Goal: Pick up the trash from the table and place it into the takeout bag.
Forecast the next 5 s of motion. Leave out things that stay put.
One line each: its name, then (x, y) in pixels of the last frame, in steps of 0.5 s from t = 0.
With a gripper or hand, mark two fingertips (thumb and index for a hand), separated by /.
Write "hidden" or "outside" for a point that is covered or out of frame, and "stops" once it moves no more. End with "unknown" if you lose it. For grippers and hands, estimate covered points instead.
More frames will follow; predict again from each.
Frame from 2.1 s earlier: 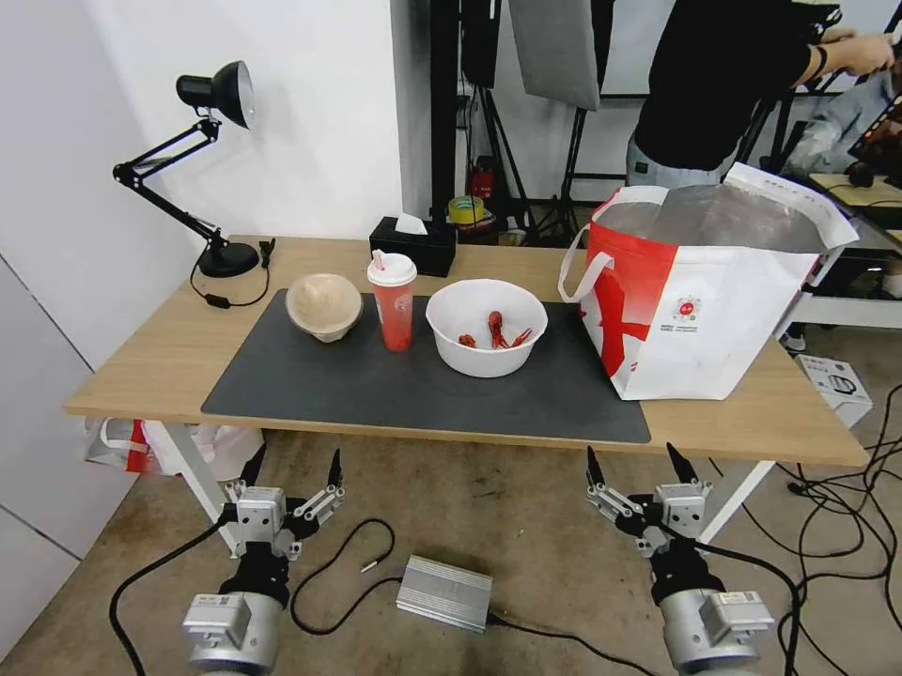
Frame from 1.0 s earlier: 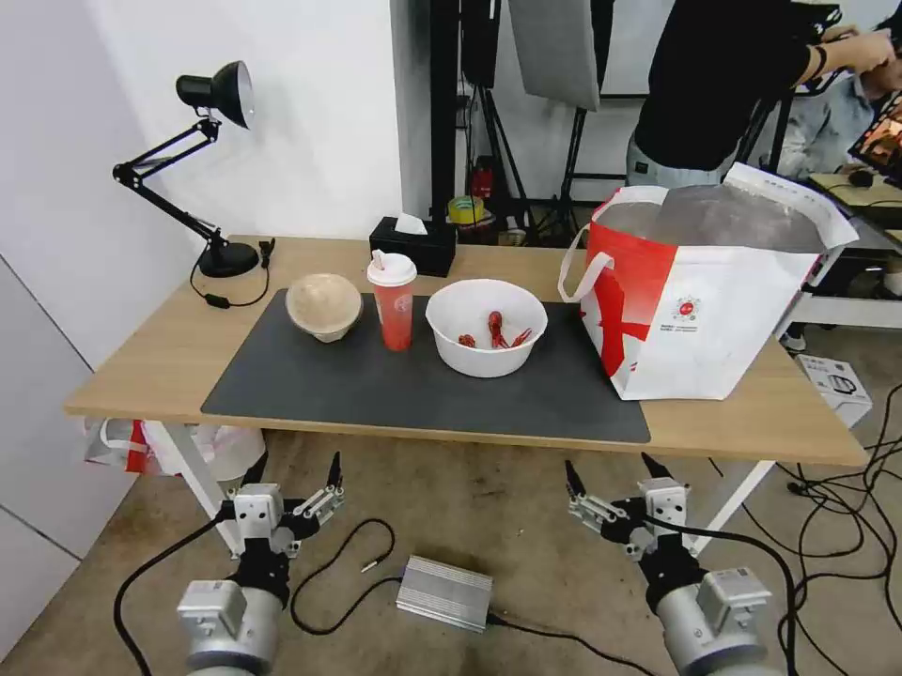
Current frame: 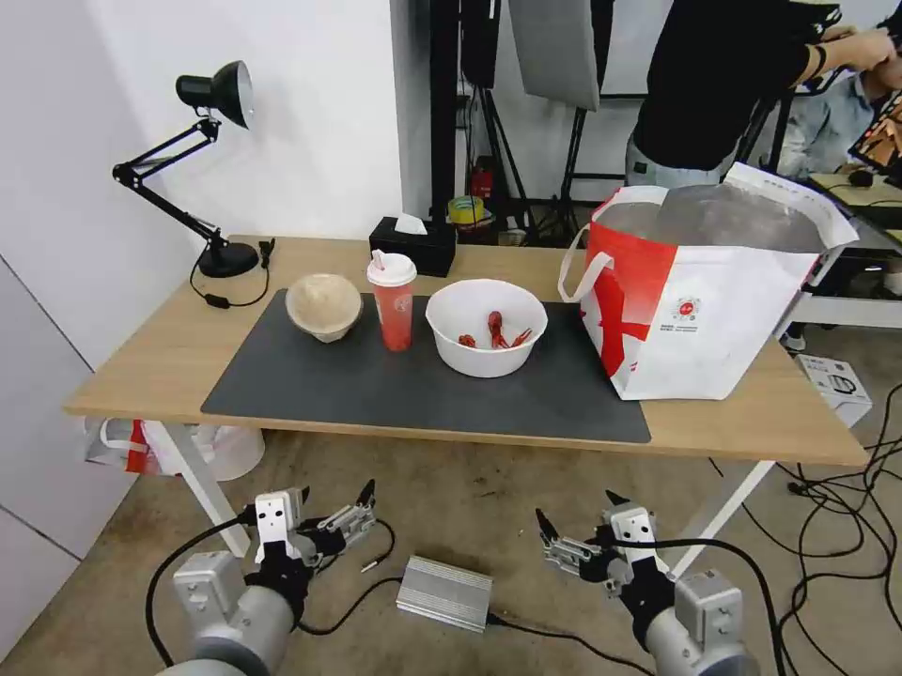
person's hand: (888, 34)/(895, 54) (888, 33)/(896, 53) (890, 30)/(898, 49) (891, 26)/(899, 44) (892, 23)/(900, 39) (892, 19)/(900, 35) (894, 17)/(900, 32) (897, 13)/(900, 28) outside outside outside
robot's left gripper: (305, 493)/(373, 483) (304, 495)/(372, 485) (292, 468)/(363, 460) (287, 452)/(359, 445) (285, 448)/(358, 442) (287, 449)/(360, 444) (289, 447)/(361, 443) (288, 448)/(360, 443) (290, 452)/(362, 446) (283, 452)/(355, 445) (283, 452)/(354, 444)
robot's right gripper: (610, 495)/(540, 513) (609, 492)/(539, 510) (606, 481)/(536, 499) (603, 473)/(532, 491) (605, 459)/(533, 477) (614, 437)/(540, 458) (626, 423)/(552, 445) (624, 401)/(552, 429) (609, 355)/(540, 392) (602, 320)/(536, 360) (582, 303)/(524, 346)

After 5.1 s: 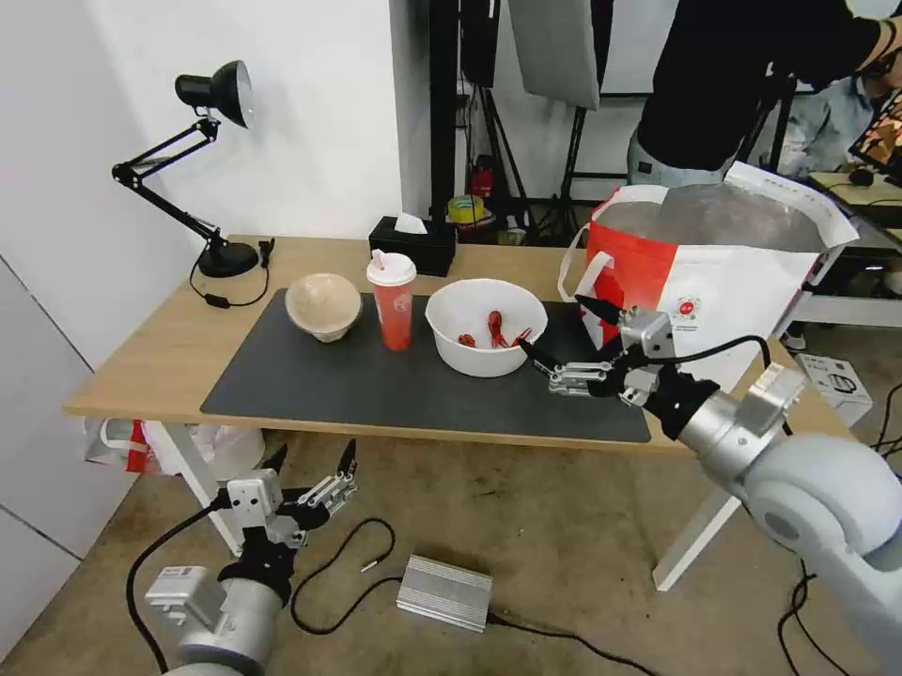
robot's right gripper: (581, 301)/(523, 344) (557, 298)/(506, 345) (542, 299)/(495, 348) (537, 297)/(494, 347) (512, 297)/(474, 350) (494, 292)/(458, 345) (480, 303)/(446, 354) (483, 309)/(450, 359) (484, 302)/(451, 348) (477, 302)/(443, 342) (475, 294)/(442, 332)

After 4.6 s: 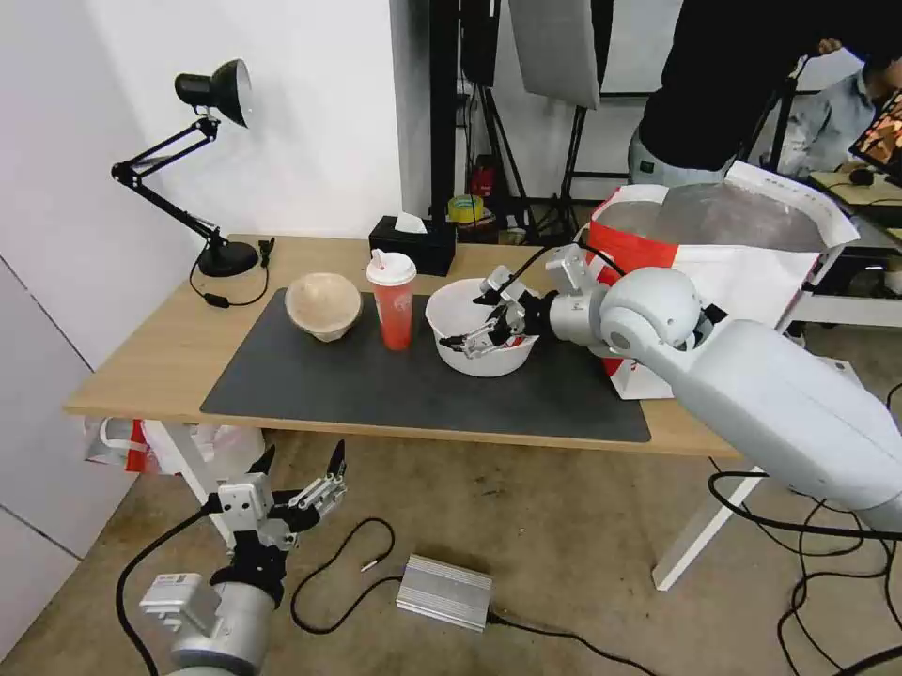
robot's right gripper: (476, 302)/(442, 342) (475, 291)/(441, 329) (475, 290)/(441, 326) (474, 295)/(441, 332) (473, 303)/(442, 341) (485, 309)/(455, 347) (493, 313)/(464, 352) (495, 322)/(466, 361) stops

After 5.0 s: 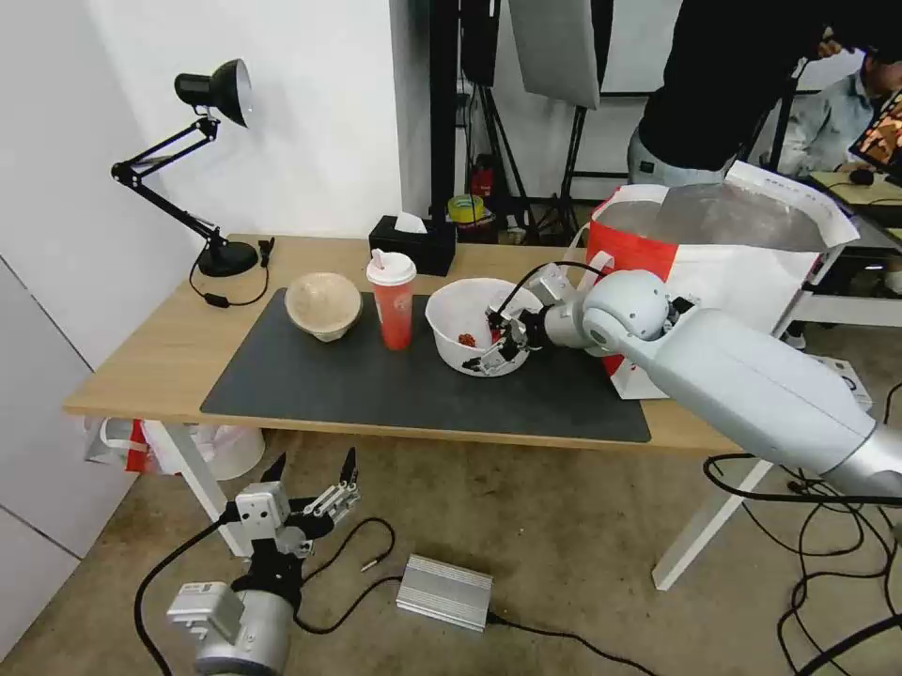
white plastic bowl with crayfish shells: (486, 327) (486, 327) (486, 327) (500, 319) (506, 315) (503, 315) (500, 304) (498, 286) (496, 268) (500, 234) (510, 211)
robot's right gripper: (493, 328)/(465, 366) (497, 333)/(470, 371) (493, 342)/(475, 366) (484, 349)/(481, 353) (481, 350)/(481, 351) (477, 343)/(477, 343) (469, 331)/(469, 331) (460, 311)/(459, 311) (465, 287)/(465, 287) (468, 250)/(468, 250) (480, 226)/(479, 227)

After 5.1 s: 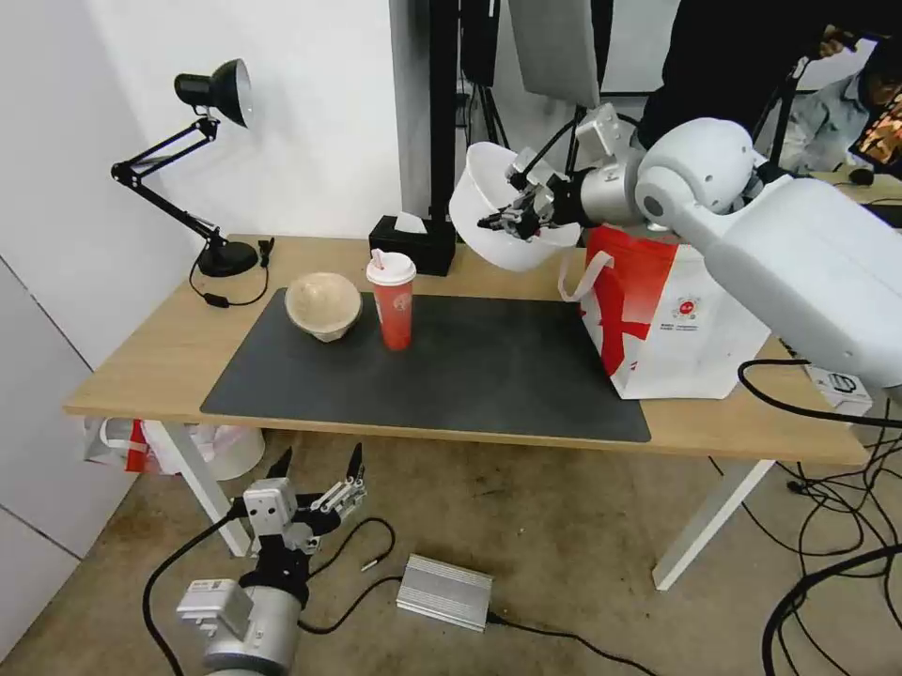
white plastic bowl with crayfish shells: (513, 207) (528, 182) (548, 170) (568, 158) (589, 148) (614, 147) (630, 139) (642, 135) (651, 135) (649, 162) (651, 186)
robot's right gripper: (482, 224)/(481, 224) (498, 194)/(498, 195) (517, 174)/(516, 174) (537, 157)/(537, 157) (564, 158)/(564, 158) (586, 160)/(585, 160) (605, 138)/(604, 138) (617, 133)/(616, 134) (622, 140)/(622, 140) (621, 165)/(621, 165) (624, 195)/(624, 195)

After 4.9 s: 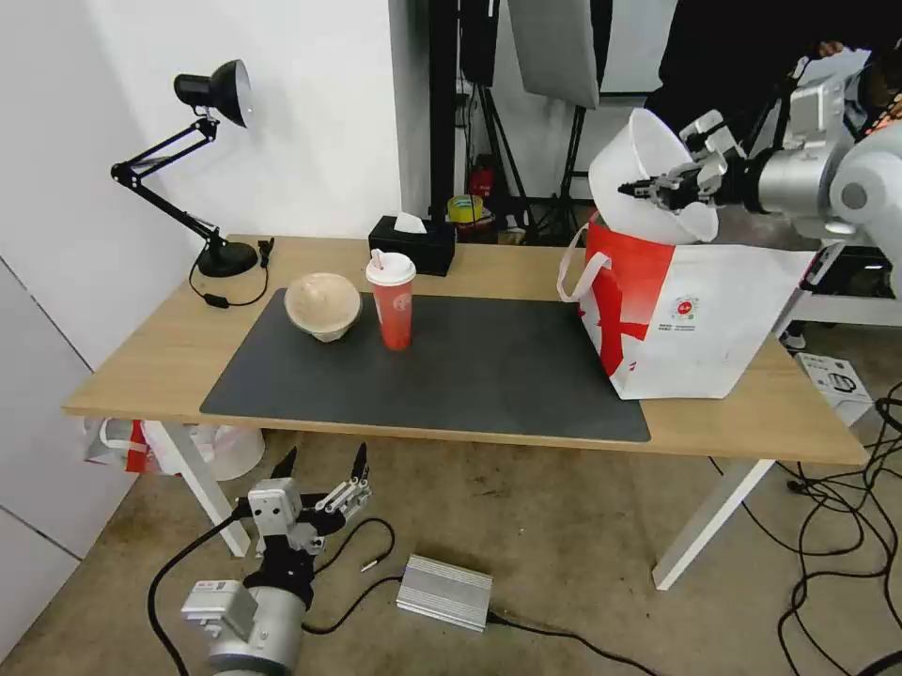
white plastic bowl with crayfish shells: (651, 182) (653, 201) (654, 256) hidden hidden hidden hidden hidden hidden hidden hidden
robot's right gripper: (623, 187)/(623, 187) (624, 205)/(624, 205) (637, 196)/(624, 205) (658, 188)/(617, 212) (665, 183)/(617, 211) (669, 174)/(619, 204) (661, 154)/(601, 184) (676, 139)/(601, 159) (689, 179)/(608, 188) (702, 203)/(619, 205) (705, 241)/(622, 241)

